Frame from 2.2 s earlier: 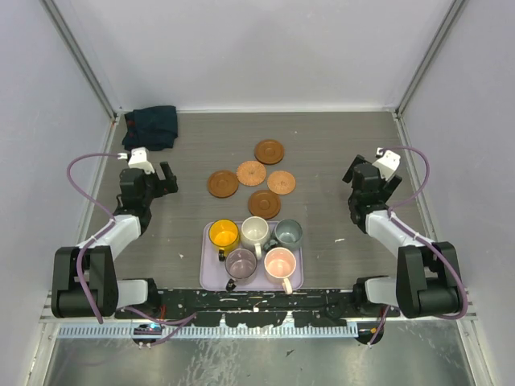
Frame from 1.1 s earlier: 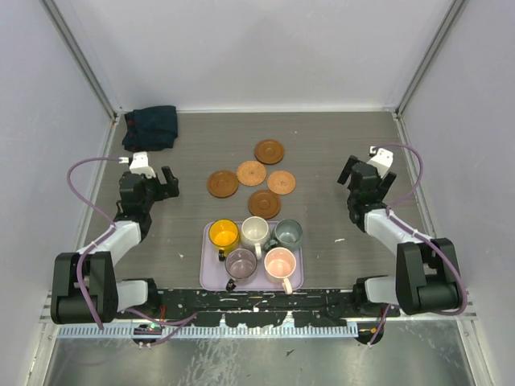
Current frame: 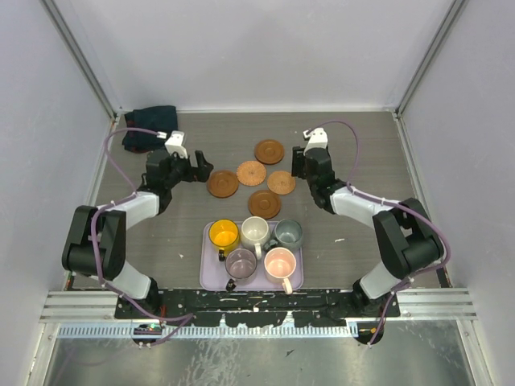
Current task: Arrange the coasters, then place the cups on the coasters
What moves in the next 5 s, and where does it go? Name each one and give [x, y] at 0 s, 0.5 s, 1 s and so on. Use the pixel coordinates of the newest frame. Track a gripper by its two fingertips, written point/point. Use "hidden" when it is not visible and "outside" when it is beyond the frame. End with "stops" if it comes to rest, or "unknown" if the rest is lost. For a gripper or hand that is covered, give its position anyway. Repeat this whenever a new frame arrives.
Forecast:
brown wooden coaster: [223, 183] [223, 183] [223, 183] [223, 183] [221, 181] [216, 172] [213, 167] stops
woven orange coaster: [251, 173] [251, 173] [251, 173] [251, 173] [249, 171] [245, 168] stops
woven orange coaster: [282, 183] [282, 183] [282, 183] [282, 183] [282, 183] [282, 183] [282, 183] [282, 183] [282, 182] [288, 180] [313, 172]
robot's left gripper: [190, 162]/[213, 166] [218, 173]/[218, 173] [225, 182]/[225, 182] [222, 183]/[222, 183] [222, 178]/[223, 179] [214, 168]/[215, 168] [213, 163]/[213, 163] [212, 154]/[214, 154] [216, 175]/[219, 175] [222, 179]/[225, 179] [223, 179]/[225, 179]
robot's right gripper: [295, 161]/[311, 160] [282, 160]/[282, 160] [262, 170]/[262, 170] [252, 176]/[252, 176] [247, 175]/[247, 175] [241, 172]/[241, 172] [240, 167]/[240, 167] [248, 143]/[248, 143] [277, 179]/[277, 179] [287, 176]/[287, 176] [313, 169]/[313, 169]

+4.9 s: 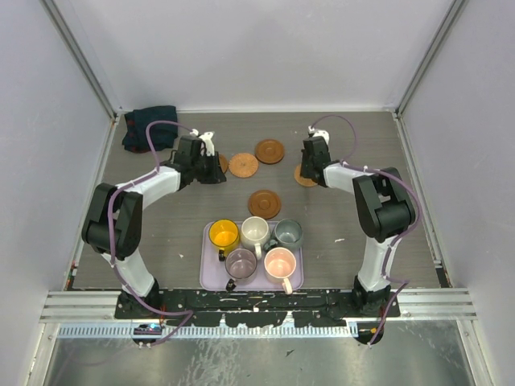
woven orange coaster: [308, 175] [323, 169] [326, 168] [326, 168] [326, 168] hidden hidden hidden hidden [326, 168] hidden
brown wooden coaster: [270, 151] [270, 151] [270, 151] [270, 151] [270, 152] [276, 156] [285, 163] stops
robot's left gripper: [223, 179]/[225, 179] [223, 179]/[225, 179] [222, 179]/[225, 179] [219, 180]/[223, 180] [219, 180]/[223, 180] [218, 180]/[222, 180] [217, 179]/[221, 180] [216, 179]/[221, 179] [219, 179]/[224, 179] [245, 185]/[254, 190] [259, 189]/[269, 195]
robot's right gripper: [307, 171]/[307, 171] [321, 163]/[321, 163] [309, 147]/[309, 147] [272, 145]/[277, 144] [269, 152]/[274, 151] [280, 161]/[283, 161] [289, 171]/[292, 170] [288, 173]/[290, 172] [287, 162]/[289, 162] [294, 156]/[296, 156] [305, 160]/[307, 160]

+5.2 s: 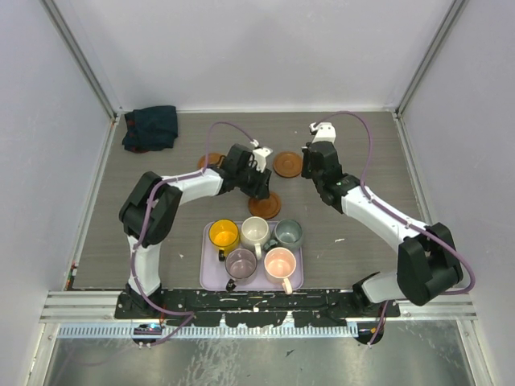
brown wooden coaster: [264, 204] [264, 204] [264, 204] [260, 201] [247, 196] [215, 196] [190, 199] [178, 198] stops
robot's left gripper: [262, 191]/[269, 196] [268, 197]/[270, 198] [267, 197]/[267, 197] [254, 194]/[255, 194] [239, 193]/[239, 193] [208, 201]/[208, 201] [178, 201]/[179, 201] [168, 192]/[173, 192] [174, 183]/[175, 183] [180, 198]/[181, 198] [178, 200]/[178, 200]
robot's right gripper: [306, 161]/[307, 161] [305, 164]/[306, 164] [304, 164]/[306, 164] [305, 164]/[306, 164] [305, 162]/[306, 162] [303, 157]/[305, 158] [303, 159]/[304, 159] [302, 164]/[303, 164] [301, 173]/[303, 173] stops

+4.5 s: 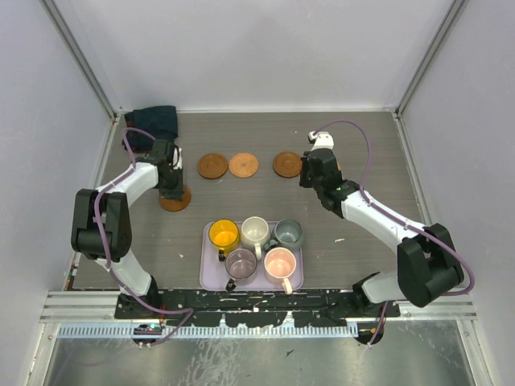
brown wooden coaster: [212, 166] [212, 166] [212, 166] [213, 166] [214, 166] [220, 166] [227, 166] stops
woven orange coaster: [244, 165] [244, 165] [244, 165] [244, 165] [245, 165] [251, 165] [258, 165] stops
brown wooden coaster: [175, 197] [175, 197] [175, 197] [181, 180] [184, 168] [189, 166] [197, 166] [199, 166] [200, 166] [195, 168] [191, 170]
robot's left gripper: [180, 199]/[181, 199] [177, 200]/[178, 200] [177, 195]/[178, 195] [182, 175]/[183, 175] [186, 165]/[187, 165] [196, 164]/[197, 164] [204, 165]/[205, 165] [205, 165]/[206, 165] [199, 169]/[199, 169] [194, 172]/[195, 171] [190, 172]/[190, 171]
robot's right gripper: [301, 172]/[302, 172] [300, 173]/[302, 173] [299, 176]/[301, 176] [298, 175]/[300, 175] [298, 173]/[299, 173] [296, 170]/[297, 170] [295, 171]/[297, 170] [303, 167]/[305, 167] [322, 164]/[324, 164] [324, 172]/[325, 172] [321, 171]/[323, 171]

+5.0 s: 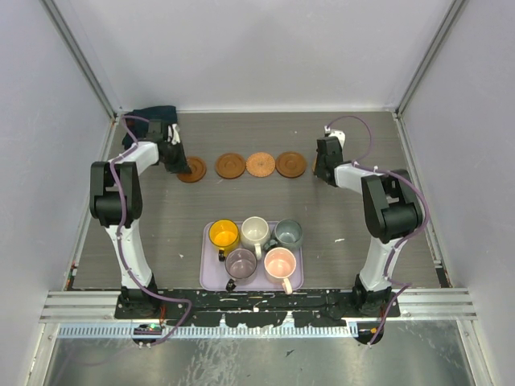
robot's left gripper: [190, 172]/[190, 172] [192, 169]/[195, 168] [200, 163]/[203, 162] [225, 162]/[228, 161] [229, 161]/[232, 161] [228, 167]/[231, 167] stops
robot's right gripper: [322, 171]/[323, 171] [319, 169]/[320, 170] [319, 166]/[320, 166] [313, 156]/[315, 156] [298, 155]/[299, 155] [291, 158]/[292, 158] [289, 161]/[290, 161] [291, 165]/[292, 165] [294, 165]/[295, 165] stops

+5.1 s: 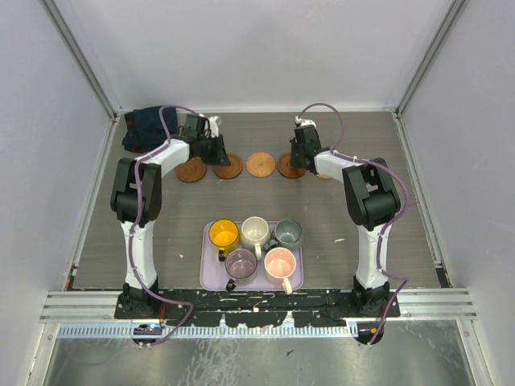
robot's left gripper: [226, 164]/[230, 163] [219, 150]/[224, 150] [190, 156]/[205, 157] [178, 165]/[204, 165] [192, 180]/[218, 184] [197, 202]/[224, 209] [203, 229]/[228, 238] [204, 239]/[230, 247] [209, 246]/[225, 252] [207, 249]/[220, 253] [208, 250]/[221, 254]
robot's right gripper: [294, 162]/[295, 162] [300, 139]/[302, 139] [308, 143]/[335, 144] [318, 141]/[346, 146] [308, 163]/[333, 164] [296, 198]/[320, 198] [299, 221]/[323, 220] [297, 218]/[320, 217] stops

